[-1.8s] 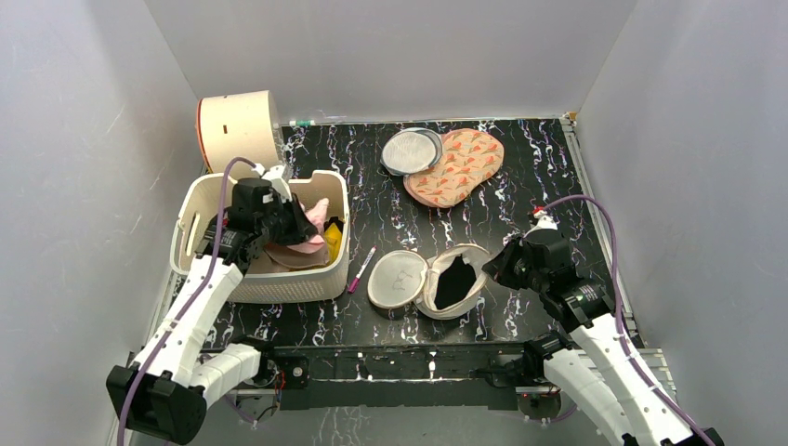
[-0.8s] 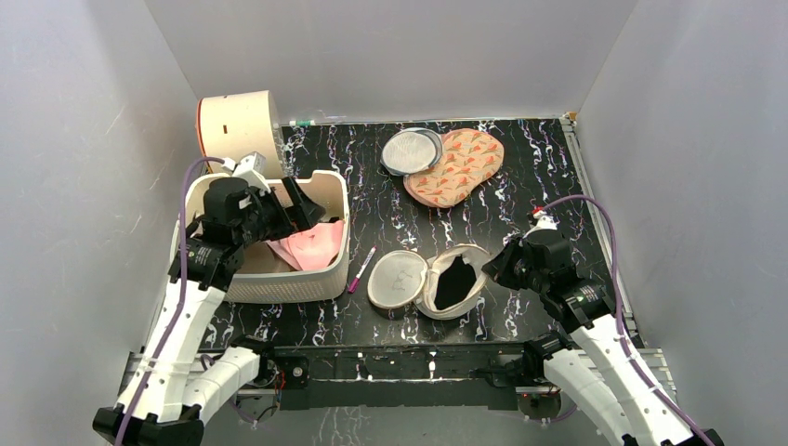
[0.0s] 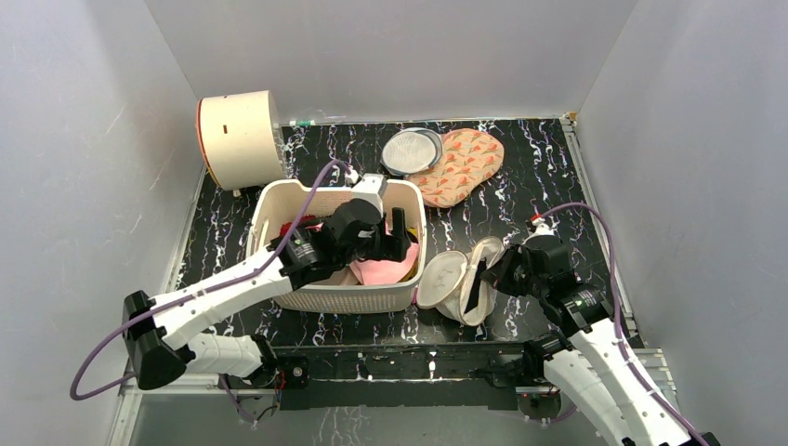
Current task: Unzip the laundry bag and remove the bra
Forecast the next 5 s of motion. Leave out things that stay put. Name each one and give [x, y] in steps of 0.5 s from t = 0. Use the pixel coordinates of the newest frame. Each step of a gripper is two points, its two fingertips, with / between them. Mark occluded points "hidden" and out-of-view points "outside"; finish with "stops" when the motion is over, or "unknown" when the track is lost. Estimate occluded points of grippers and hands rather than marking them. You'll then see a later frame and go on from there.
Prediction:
cream plastic laundry basket: [337, 246] [337, 246] [303, 242] [277, 238] [270, 237] stops
pink garment: [374, 257] [367, 256] [326, 249] [305, 246] [296, 243] stops
round white mesh laundry bag: [461, 282] [461, 282] [449, 282] [446, 282] [446, 282] [446, 282] [445, 282] [444, 277] stops
pink and white pen: [421, 280] [421, 280] [400, 274] [389, 271] [387, 271] [387, 271] [387, 271] [380, 269] stops
robot's left gripper: [381, 237]/[410, 242] [396, 232]/[431, 244] [368, 238]/[398, 245] [328, 228]/[367, 236] [422, 224]/[443, 234] [466, 271]/[475, 275] [480, 279]/[487, 282] [467, 283]/[490, 293] [473, 281]/[480, 284] [477, 271]/[477, 271] [475, 267]/[475, 267]

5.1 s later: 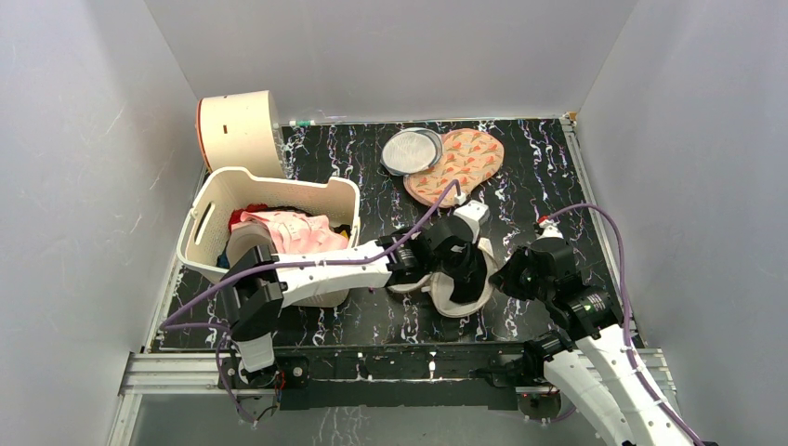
round white mesh laundry bag: [442, 274] [435, 287] [442, 294] [445, 282] [456, 281] [463, 276] [464, 269] [457, 258] [440, 270] stops
black bra: [467, 277] [467, 281] [474, 266] [466, 240] [485, 247] [490, 227] [491, 215] [495, 203] [483, 215] [468, 195] [367, 165]
robot's left gripper: [476, 266]/[476, 266] [464, 282]/[464, 282] [481, 265]/[481, 265] [464, 234]/[464, 234] [474, 247]/[474, 247] [489, 221]/[489, 221] [486, 210]/[486, 210] [491, 186]/[491, 186] [493, 186]/[493, 186] [443, 153]/[443, 153] [325, 140]/[325, 140]
robot's right gripper: [491, 279]/[491, 279] [490, 274]/[490, 274] [487, 270]/[487, 270] [482, 272]/[482, 272] [476, 271]/[476, 271] [475, 279]/[475, 279] [473, 277]/[473, 277] [481, 279]/[481, 279] stops

